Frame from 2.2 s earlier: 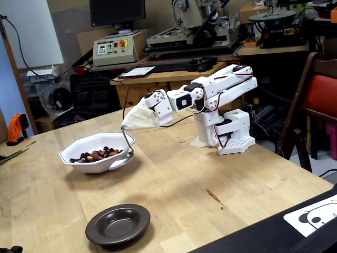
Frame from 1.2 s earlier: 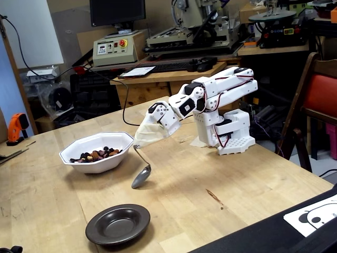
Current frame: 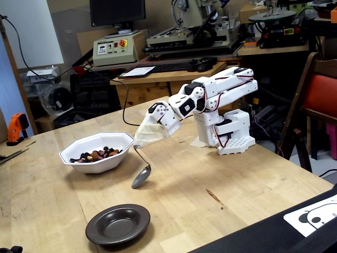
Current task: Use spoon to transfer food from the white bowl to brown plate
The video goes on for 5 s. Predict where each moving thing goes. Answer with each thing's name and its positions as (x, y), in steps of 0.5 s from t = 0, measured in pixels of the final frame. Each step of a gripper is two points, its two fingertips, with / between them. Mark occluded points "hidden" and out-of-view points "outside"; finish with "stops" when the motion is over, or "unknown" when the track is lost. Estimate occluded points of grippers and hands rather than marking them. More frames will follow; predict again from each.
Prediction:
bent metal spoon: (143, 170) (143, 170) (143, 170) (143, 170) (142, 169) (137, 164) (131, 158) (125, 155) (115, 153) (104, 153) (102, 160)
white taped robot gripper: (134, 144)/(136, 148) (134, 144)/(136, 148) (134, 144)/(136, 148) (134, 144)/(136, 148) (133, 143)/(135, 147) (129, 138)/(131, 142) (125, 132)/(126, 135) (120, 127)/(121, 130) (111, 125)/(112, 129) (104, 125)/(105, 129) (103, 133)/(104, 137)

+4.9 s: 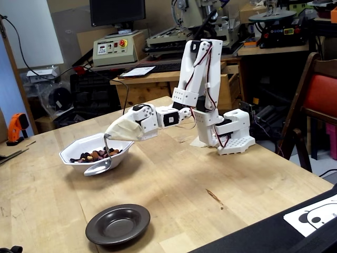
bent metal spoon: (103, 160) (97, 157) (95, 148) (95, 137) (95, 129) (97, 131) (101, 123) (105, 123) (110, 132) (112, 137) (110, 140)
white taped robot gripper: (104, 134)/(105, 138) (99, 131)/(100, 134) (97, 124)/(98, 127) (96, 115)/(97, 119) (95, 109)/(96, 112) (97, 110)/(98, 114) (103, 103)/(104, 106) (108, 104)/(108, 107) (109, 114)/(110, 117) (110, 121)/(111, 123) (110, 125)/(111, 128)

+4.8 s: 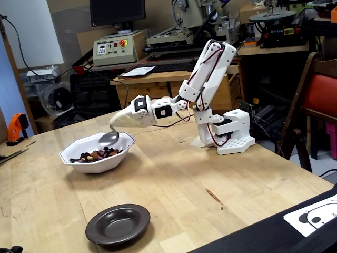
bent metal spoon: (111, 137) (110, 145) (102, 141) (99, 140) (103, 149) (103, 150) (103, 154) (104, 156) (104, 157) (103, 158) (101, 159)
portion of nuts and dried fruit: (98, 158) (98, 158) (98, 158) (98, 158) (98, 158) (98, 158) (98, 160) (97, 162) (97, 164) (96, 166) (95, 166)
white taped robot gripper: (110, 122)/(111, 125) (109, 130)/(111, 132) (101, 129)/(103, 131) (99, 130)/(101, 132) (103, 140)/(105, 142) (103, 141)/(104, 143) (102, 143)/(104, 146) (101, 144)/(102, 147) (100, 143)/(101, 146) (99, 143)/(100, 146) (96, 142)/(98, 145)

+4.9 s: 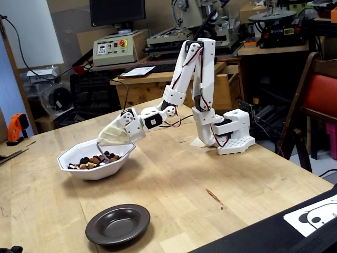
bent metal spoon: (101, 159) (98, 159) (90, 147) (83, 138) (83, 138) (87, 147) (86, 142) (91, 144) (103, 149) (118, 154) (122, 167)
portion of nuts and dried fruit: (95, 166) (92, 165) (84, 152) (77, 142) (77, 142) (82, 152) (79, 147) (84, 150) (96, 156) (111, 162) (116, 176)
white taped robot gripper: (97, 142)/(98, 145) (95, 141)/(96, 144) (90, 125)/(91, 129) (87, 113)/(87, 116) (87, 113)/(87, 116) (87, 123)/(89, 127) (87, 116)/(88, 119) (92, 116)/(93, 120) (106, 119)/(107, 123) (120, 123)/(121, 127) (124, 135)/(126, 139)

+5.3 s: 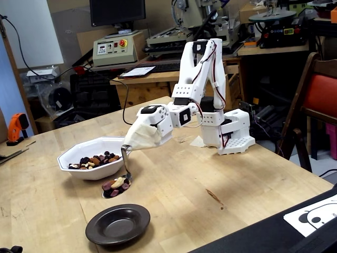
bent metal spoon: (122, 178) (120, 190) (115, 188) (110, 187) (104, 183) (99, 177) (96, 174) (103, 180) (107, 180) (86, 148) (105, 149)
portion of nuts and dried fruit: (116, 187) (115, 199) (110, 196) (105, 194) (108, 200) (115, 219) (119, 226) stops
white taped robot gripper: (122, 145)/(124, 149) (119, 157)/(121, 161) (118, 157)/(120, 161) (117, 157)/(119, 160) (116, 156)/(118, 159) (115, 155)/(118, 158) (115, 155)/(117, 157) (116, 156)/(118, 159) (111, 149)/(112, 153) (89, 118)/(90, 122) (105, 119)/(106, 123)

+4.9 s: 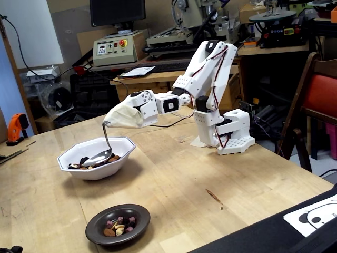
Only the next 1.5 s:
bent metal spoon: (104, 151) (110, 143) (112, 143) (113, 141)
white taped robot gripper: (103, 121)/(105, 125) (109, 114)/(110, 118) (111, 117)/(112, 120) (113, 115)/(114, 118)

